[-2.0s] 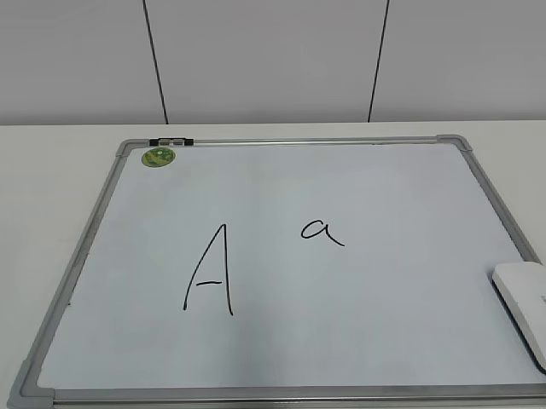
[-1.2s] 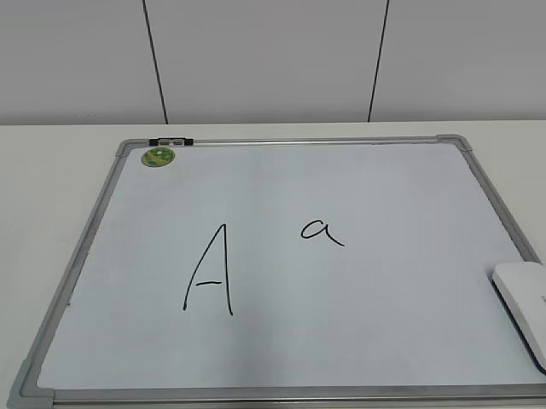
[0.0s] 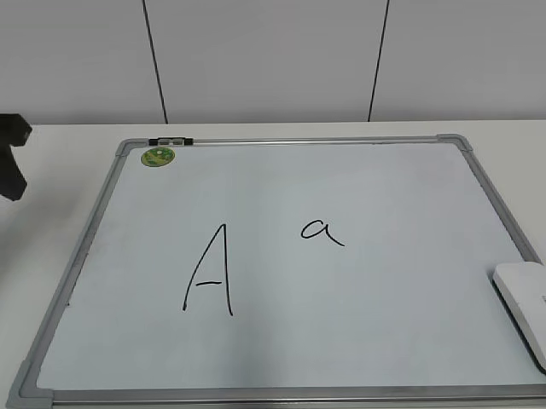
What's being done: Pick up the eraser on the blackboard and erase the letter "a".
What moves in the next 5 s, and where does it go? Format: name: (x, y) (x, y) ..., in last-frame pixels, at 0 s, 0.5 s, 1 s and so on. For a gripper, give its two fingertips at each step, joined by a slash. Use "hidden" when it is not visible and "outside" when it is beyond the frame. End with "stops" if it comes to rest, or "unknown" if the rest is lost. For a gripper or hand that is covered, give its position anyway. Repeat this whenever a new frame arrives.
robot's left gripper: outside/(20, 190) (21, 205)/(42, 203) (39, 232)/(59, 230) (54, 233)/(73, 232) (63, 234)/(81, 233) (67, 244)/(83, 243) (77, 244)/(79, 244) stops

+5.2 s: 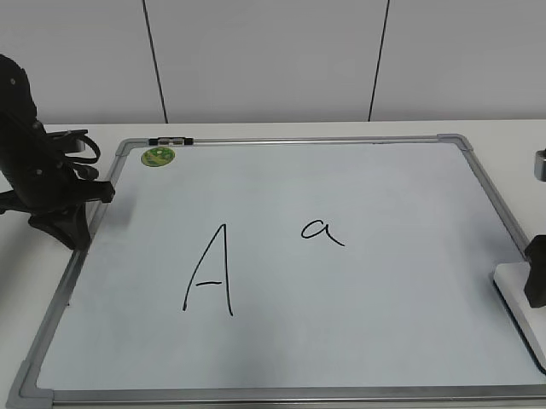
white board eraser: (541, 316) (541, 316) (541, 316) (541, 316) (541, 316) (541, 317) (536, 309) (521, 281) (460, 256) (382, 235) (362, 243)
robot's right gripper: (535, 304)/outside (514, 313)/outside (519, 315)/outside (520, 314)/outside (511, 310)/outside (508, 320)/outside (511, 319)/outside (501, 290)/outside (415, 252)/(454, 248) (354, 234)/(390, 227) (339, 244)/(374, 237)

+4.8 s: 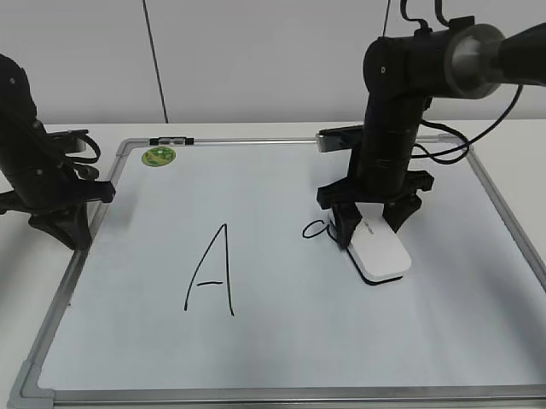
white board eraser: (369, 243) (353, 244) (337, 248) (362, 236) (354, 238) (333, 248) (353, 238) (401, 222) (449, 209) (494, 198) (507, 204)
robot's right gripper: (342, 244)/(377, 236) (320, 246)/(354, 237) (309, 250)/(343, 240) (342, 235)/(377, 229) (326, 244)/(360, 233) (294, 260)/(328, 247) (333, 239)/(368, 232) (343, 226)/(378, 223) (366, 157)/(405, 153) (469, 195)/(515, 194) (479, 202)/(520, 203)

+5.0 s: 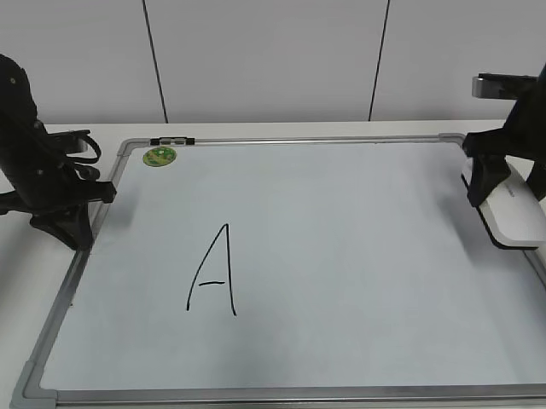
white board eraser: (507, 204) (513, 199) (510, 196) (504, 216) (503, 224) stops
robot's left gripper: (82, 246)/(86, 245) (82, 246)/(86, 245) (82, 246)/(86, 245) (82, 246)/(86, 245) (82, 246)/(86, 245) (82, 246)/(86, 245) (82, 246)/(87, 245) (55, 224)/(92, 222) (21, 193)/(65, 191) outside outside
robot's right gripper: (479, 202)/(520, 203) (486, 195)/(525, 198) (480, 192)/(519, 198) (476, 214)/(513, 219) (476, 219)/(513, 223) (470, 220)/(514, 224) (476, 182)/(521, 185) (486, 147)/(533, 150) (505, 71)/outside (497, 10)/(544, 21) outside

